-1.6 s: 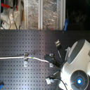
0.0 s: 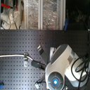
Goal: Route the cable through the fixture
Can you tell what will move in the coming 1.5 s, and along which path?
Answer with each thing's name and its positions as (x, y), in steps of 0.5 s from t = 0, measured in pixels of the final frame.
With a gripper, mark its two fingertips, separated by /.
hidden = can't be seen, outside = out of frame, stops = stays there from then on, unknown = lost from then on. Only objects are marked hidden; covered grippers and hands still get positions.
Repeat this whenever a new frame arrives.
robot's right gripper: (50, 63)/(50, 62) (50, 63)/(49, 62) (47, 61)/(47, 61) (45, 61)/(45, 60)

